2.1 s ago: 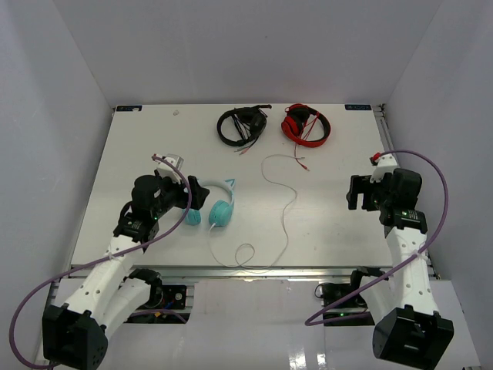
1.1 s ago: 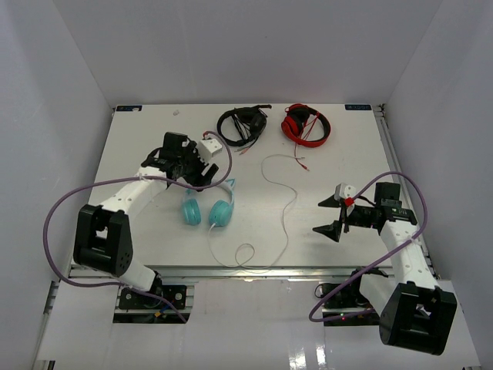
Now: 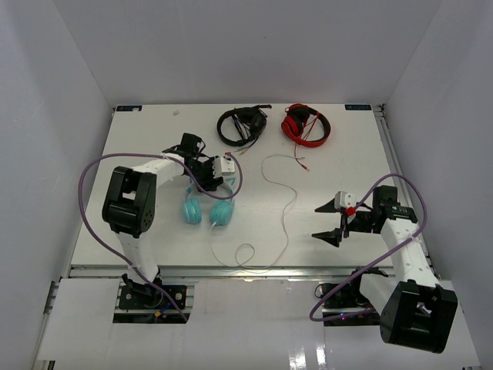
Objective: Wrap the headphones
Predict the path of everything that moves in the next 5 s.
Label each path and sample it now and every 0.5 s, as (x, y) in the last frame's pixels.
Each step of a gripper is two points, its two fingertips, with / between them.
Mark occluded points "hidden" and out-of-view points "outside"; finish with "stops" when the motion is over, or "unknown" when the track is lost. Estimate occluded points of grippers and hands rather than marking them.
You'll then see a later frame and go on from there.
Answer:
teal cat-ear headphones: (210, 202) (210, 202) (214, 201) (220, 197) (217, 184) (212, 169) (210, 145) (211, 137) (211, 132) (207, 127) (192, 123)
white headphone cable: (263, 222) (263, 222) (265, 221) (268, 213) (269, 197) (260, 186) (258, 174) (255, 163) (252, 158) (250, 157) (245, 139)
robot's left gripper: (215, 177)/(217, 190) (215, 178)/(216, 189) (219, 180)/(219, 183) (207, 179)/(209, 181) (191, 194)/(194, 192) (189, 188)/(191, 186) (189, 164)/(190, 162) (190, 156)/(192, 154) (192, 153)/(194, 151) (189, 150)/(190, 147) (171, 150)/(173, 147)
robot's right gripper: (311, 233)/(314, 210) (311, 233)/(314, 210) (311, 233)/(314, 210) (312, 231)/(315, 210) (293, 218)/(297, 193) (268, 187)/(276, 168) (253, 177)/(258, 161) (233, 196)/(236, 182) (223, 206)/(229, 194) (225, 206)/(225, 206) (265, 187)/(265, 187)

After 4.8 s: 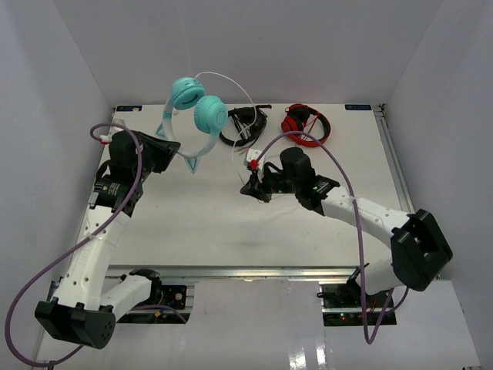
teal cat-ear headphones: (194, 120) (200, 140) (225, 176) (241, 195) (248, 203) (249, 203) (252, 181) (255, 147) (254, 121) (256, 114) (254, 102)
white headphone cable: (246, 140) (253, 147) (275, 169) (280, 171) (283, 168) (287, 168) (290, 161) (283, 149) (278, 142) (274, 137) (267, 129)
robot's left gripper: (177, 146)/(178, 143) (163, 161)/(166, 159) (197, 178)/(200, 178) (229, 183)/(232, 184) (228, 186)/(230, 188) (229, 188)/(232, 189) (228, 172)/(230, 172) (230, 137)/(233, 136) (224, 127)/(227, 126) (227, 122)/(230, 121) (225, 109)/(228, 108)
robot's right gripper: (241, 191)/(241, 190) (314, 157)/(314, 157) (289, 144)/(289, 143) (280, 143)/(280, 142) (301, 123)/(301, 123) (309, 127)/(309, 127) (303, 152)/(303, 152) (278, 169)/(278, 169) (271, 176)/(271, 176) (265, 180)/(264, 179) (257, 190)/(256, 186)

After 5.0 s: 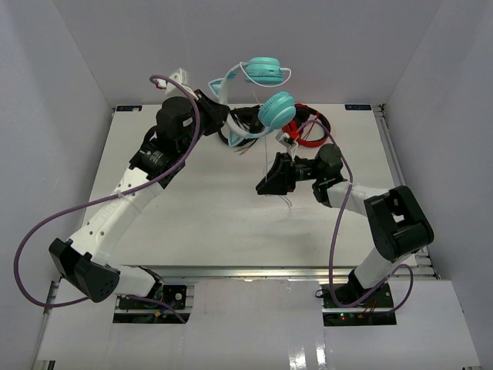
teal cat-ear headphones: (254, 101) (245, 86) (240, 97) (243, 120) (248, 127) (254, 170) (262, 190) (264, 185) (270, 172) (275, 155) (277, 141)
white headphone cable: (267, 129) (259, 120) (258, 126) (262, 141) (266, 147) (277, 174) (283, 187) (283, 183) (285, 170) (287, 156) (284, 147)
robot's left gripper: (224, 108)/(227, 107) (215, 94)/(218, 92) (203, 98)/(206, 97) (207, 130)/(210, 129) (214, 128)/(217, 128) (228, 166)/(231, 167) (238, 178)/(241, 179) (241, 175)/(243, 176) (248, 159)/(250, 159) (252, 142)/(254, 143) (252, 134)/(255, 134)
robot's right gripper: (256, 191)/(255, 188) (252, 214)/(251, 211) (254, 200)/(254, 200) (265, 175)/(265, 175) (275, 185)/(275, 185) (283, 159)/(283, 158) (293, 156)/(293, 156) (288, 162)/(288, 161) (275, 173)/(275, 172) (268, 173)/(267, 168) (267, 180)/(267, 172)

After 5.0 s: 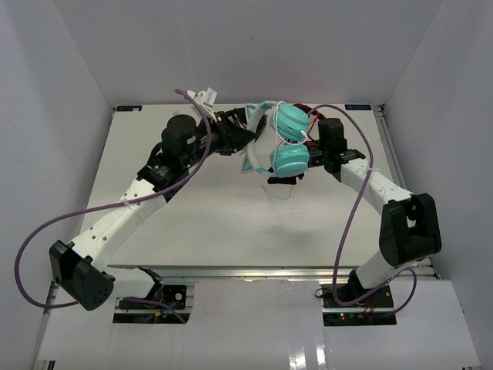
teal cat-ear headphones: (277, 140) (272, 113) (254, 96) (243, 97) (245, 131) (254, 171) (260, 195) (261, 196) (258, 195) (254, 197) (257, 184)
white headphone cable: (283, 146) (280, 117) (264, 110) (255, 114) (258, 135) (268, 171) (275, 192) (274, 196) (269, 194) (265, 194) (264, 183)
robot's left gripper: (252, 134)/(255, 134) (246, 113)/(248, 112) (232, 101)/(234, 100) (209, 104)/(211, 102) (211, 133)/(214, 132) (229, 163)/(232, 163) (240, 180)/(243, 182) (242, 181)/(244, 182) (238, 184)/(240, 184) (235, 189)/(238, 189) (235, 181)/(237, 181)
robot's right gripper: (267, 180)/(267, 172) (268, 189)/(267, 183) (266, 189)/(266, 189) (268, 192)/(268, 191) (276, 165)/(276, 165) (285, 152)/(285, 152) (285, 161)/(285, 159) (280, 177)/(282, 170) (278, 188)/(280, 183) (274, 192)/(276, 189) (276, 187)/(282, 182)

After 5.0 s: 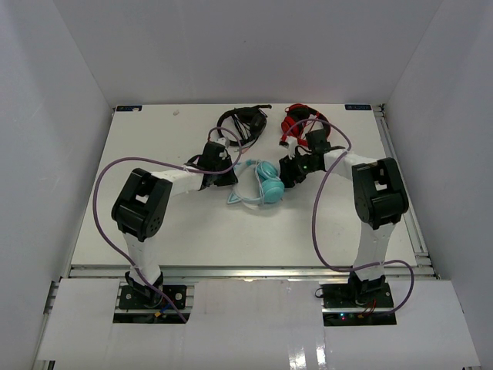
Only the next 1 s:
robot's left gripper: (235, 181)/(237, 181) (231, 182)/(243, 180) (224, 170)/(245, 169)
robot's right gripper: (277, 186)/(283, 181) (294, 178)/(303, 172) (308, 176)/(325, 161)

